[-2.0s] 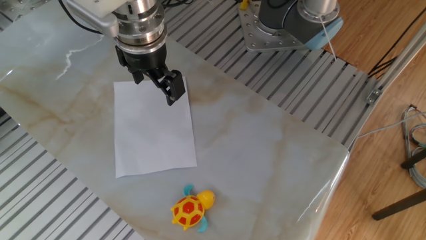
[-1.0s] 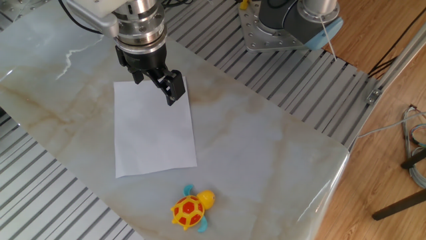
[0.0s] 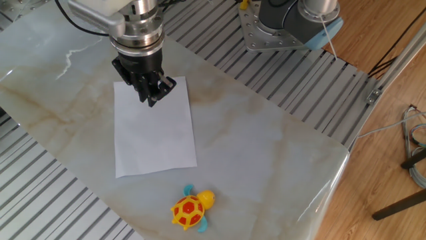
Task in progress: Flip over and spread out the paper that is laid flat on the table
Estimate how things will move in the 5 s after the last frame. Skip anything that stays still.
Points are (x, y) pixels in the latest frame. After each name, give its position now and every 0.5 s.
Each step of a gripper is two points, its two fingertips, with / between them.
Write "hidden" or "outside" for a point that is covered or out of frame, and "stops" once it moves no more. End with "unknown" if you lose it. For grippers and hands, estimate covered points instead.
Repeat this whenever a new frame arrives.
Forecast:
gripper: (152, 102)/(142, 96) (154, 92)/(133, 82) (152, 85)/(133, 76) (141, 78)/(122, 69) (129, 76)/(110, 68) (126, 78)/(111, 71) (129, 84)/(111, 75) (128, 85)/(111, 76) (125, 82)/(108, 73) stops

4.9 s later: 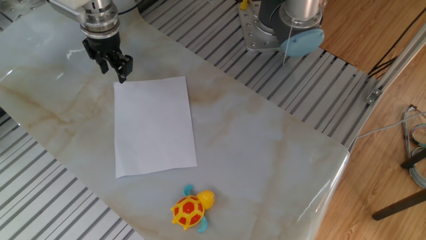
gripper: (122, 81)/(107, 73) (122, 81)/(107, 73) (124, 83)/(109, 76) (125, 84)/(110, 77) (125, 85)/(111, 78) (128, 87)/(114, 81) stops

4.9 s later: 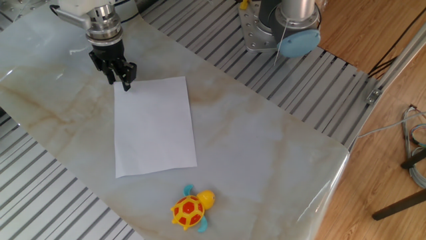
white paper sheet: (154, 127) (154, 127) (155, 127) (154, 125) (153, 120) (152, 114) (146, 99) (143, 91) (143, 77) (145, 68) (147, 62)
gripper: (127, 90)/(114, 84) (128, 92)/(115, 86) (122, 90)/(122, 90) (122, 87)/(121, 87) (124, 73)/(124, 73) (126, 63)/(125, 63) (124, 44)/(124, 44) (127, 35)/(126, 35) (127, 15)/(126, 15) (130, 12)/(130, 11) (132, 7)/(131, 6)

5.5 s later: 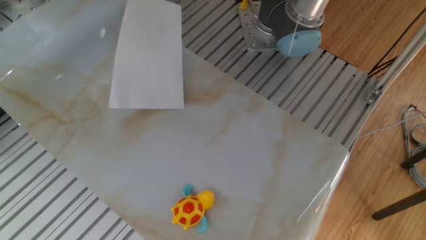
white paper sheet: (148, 55) (148, 51) (143, 41) (138, 35) (140, 41) (142, 42) (138, 43) (135, 43) (135, 48) (133, 62) (132, 67)
gripper: outside outside outside outside outside outside outside outside outside (126, 0)/(125, 0) (125, 4)/(124, 4)

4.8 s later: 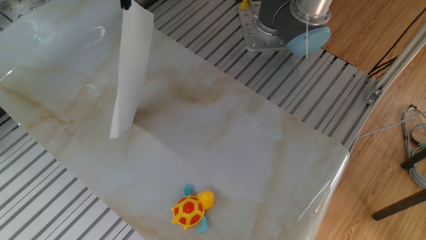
white paper sheet: (132, 66) (131, 69) (130, 77) (128, 79) (124, 75) (121, 67) (117, 61) (112, 55) (106, 55) (106, 65) (109, 71)
gripper: (126, 4)/(125, 3) (123, 7)/(123, 6) (121, 16)/(120, 16) (117, 20)/(117, 20) (113, 18)/(112, 18) (112, 7)/(111, 6) outside outside outside outside (87, 8)/(86, 8)

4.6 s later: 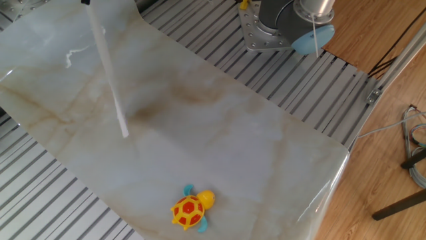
white paper sheet: (106, 65) (110, 73) (114, 81) (118, 87) (118, 92) (112, 95) stops
gripper: outside (88, 9)/(88, 9) (104, 18)/(94, 16) (126, 26)/(87, 15) (132, 28)/(89, 18) (133, 29)/(90, 20) (126, 28)/(100, 22) (126, 26)/(126, 26) (126, 20)/(125, 20) (133, 37)/(133, 37) (139, 41)/(138, 41)

